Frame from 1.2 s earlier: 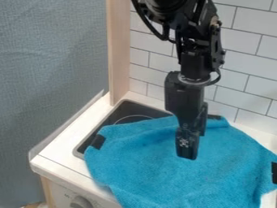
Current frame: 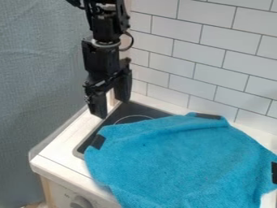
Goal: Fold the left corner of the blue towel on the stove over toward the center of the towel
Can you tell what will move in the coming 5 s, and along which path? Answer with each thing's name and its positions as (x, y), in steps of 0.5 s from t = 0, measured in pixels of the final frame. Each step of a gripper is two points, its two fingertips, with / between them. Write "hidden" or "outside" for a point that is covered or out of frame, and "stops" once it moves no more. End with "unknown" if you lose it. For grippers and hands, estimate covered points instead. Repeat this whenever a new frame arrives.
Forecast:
blue towel: (184, 164) (184, 164) (184, 164) (184, 164) (184, 164) (184, 163) (184, 161) (185, 159) (192, 161) (198, 164) (200, 166)
black robot gripper: (100, 118)/(124, 102) (80, 125)/(110, 113) (73, 135)/(106, 129) (75, 143)/(106, 138) (86, 144)/(106, 140) (95, 145)/(104, 142) (99, 142)/(103, 141) (106, 124)/(110, 123) (138, 120)/(142, 119) (169, 135)/(173, 134) (185, 152)/(193, 151)

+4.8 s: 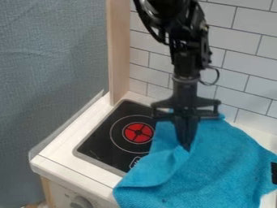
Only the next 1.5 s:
black robot gripper: (185, 150)/(189, 150) (184, 152)/(199, 151) (177, 144)/(205, 142) (172, 138)/(210, 135)

